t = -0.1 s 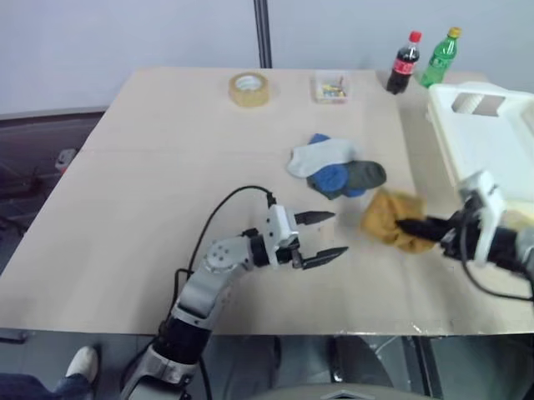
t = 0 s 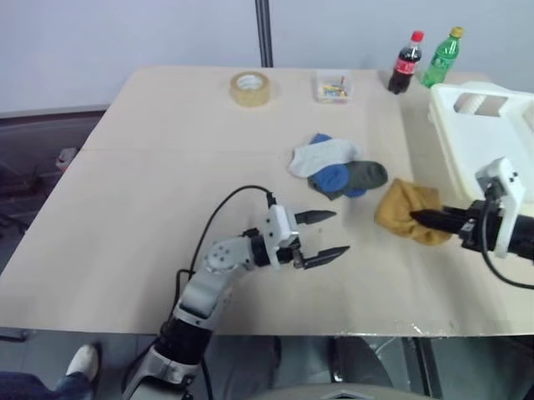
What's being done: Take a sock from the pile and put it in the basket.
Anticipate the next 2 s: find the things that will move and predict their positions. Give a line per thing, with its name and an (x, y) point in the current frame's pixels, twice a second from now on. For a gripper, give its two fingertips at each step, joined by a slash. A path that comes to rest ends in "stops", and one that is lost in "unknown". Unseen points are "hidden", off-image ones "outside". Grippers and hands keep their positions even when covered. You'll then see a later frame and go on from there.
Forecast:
mustard yellow sock: (411, 212) (464, 173) (487, 158) (479, 164) (481, 163)
left gripper: (337, 213)/(350, 247) (340, 199)/(356, 232) (342, 192)/(358, 223) (339, 193)/(355, 224) (335, 193)/(351, 225)
right gripper: (410, 214)/(412, 212) (462, 175)/(465, 172) (478, 156)/(481, 153) (473, 159)/(480, 154) (426, 184)/(443, 172)

